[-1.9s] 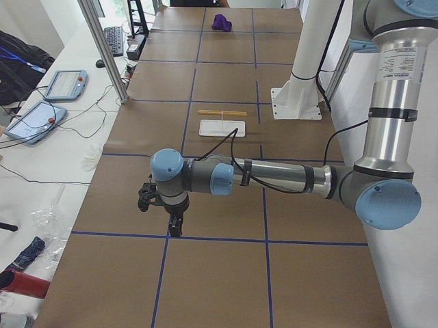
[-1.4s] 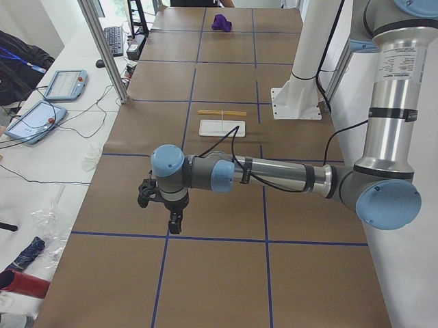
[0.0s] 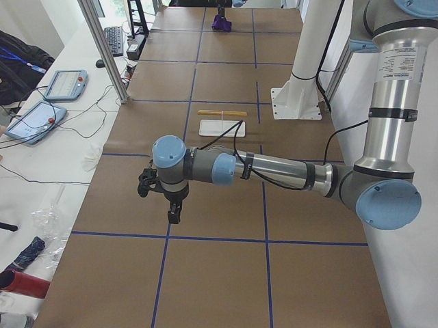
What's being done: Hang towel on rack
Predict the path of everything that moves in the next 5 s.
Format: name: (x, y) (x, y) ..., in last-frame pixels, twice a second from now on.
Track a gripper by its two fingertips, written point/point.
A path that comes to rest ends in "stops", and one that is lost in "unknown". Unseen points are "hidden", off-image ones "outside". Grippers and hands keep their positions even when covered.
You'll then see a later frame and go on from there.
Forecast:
purple towel: (221, 23) (221, 23) (219, 21) (213, 16) (207, 11) (202, 22) (198, 35) (194, 48) (199, 59) (205, 69) (209, 73)
robot's left gripper: (177, 220)/(183, 197) (178, 219)/(183, 196) (178, 220)/(184, 197) (177, 219)/(183, 195) (164, 199)/(173, 178) (158, 179)/(167, 160) (158, 151)/(162, 132) (167, 111)/(166, 92) (183, 88)/(182, 71) (195, 77)/(195, 61) (198, 73)/(198, 58)
robot's right gripper: (222, 23)/(220, 18) (225, 25)/(222, 20) (225, 25)/(223, 22) (222, 23)/(222, 23) (210, 9)/(210, 9) (193, 5)/(193, 5) (186, 20)/(186, 19) (194, 45)/(194, 45) (208, 66)/(208, 66) (212, 70)/(212, 70) (214, 72)/(213, 71)

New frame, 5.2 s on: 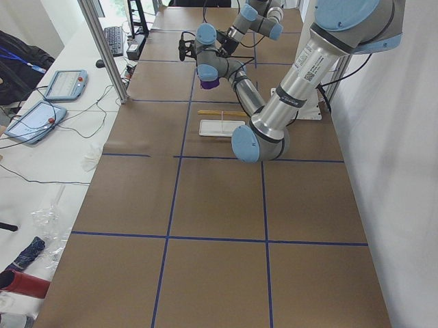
purple towel: (209, 74) (210, 74) (211, 74) (211, 74) (212, 74) (212, 75) (213, 77) (214, 80) (213, 76) (214, 78) (215, 86)
robot's left gripper: (199, 72)/(199, 57) (202, 72)/(203, 58) (206, 73)/(206, 60) (208, 73)/(208, 61) (208, 68)/(208, 66) (209, 67)/(209, 67) (209, 66)/(209, 66) (208, 63)/(208, 63) (208, 57)/(208, 57) (203, 55)/(203, 55) (210, 72)/(210, 71)
robot's right gripper: (215, 72)/(214, 71) (216, 72)/(216, 71) (216, 72)/(216, 71) (216, 72)/(216, 71) (217, 72)/(216, 71) (218, 72)/(217, 71) (226, 71)/(219, 64) (238, 59)/(229, 51) (233, 45)/(226, 37) (220, 28)/(213, 21) (211, 20)/(206, 14)

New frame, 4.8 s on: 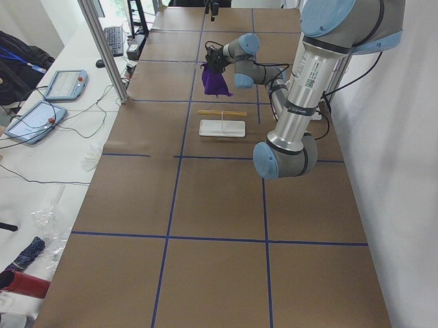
purple towel: (215, 81) (214, 94) (214, 106) (214, 115) stops
robot's left gripper: (207, 64)/(207, 64) (213, 84)/(212, 84) (210, 108)/(210, 108) (209, 124)/(209, 124) (212, 130)/(208, 124) (215, 141)/(208, 124) (193, 162)/(192, 144) (175, 188)/(179, 170) (172, 212)/(178, 191) (181, 233)/(186, 210) (185, 237)/(189, 213)
robot's right gripper: (214, 23)/(208, 16) (210, 19)/(206, 12) (210, 19)/(206, 13) (210, 19)/(205, 12) (210, 18)/(206, 12) (213, 17)/(210, 9) (212, 14)/(211, 6) (212, 10)/(211, 3) (211, 7)/(211, 3) (213, 4)/(214, 0) (214, 4)/outside

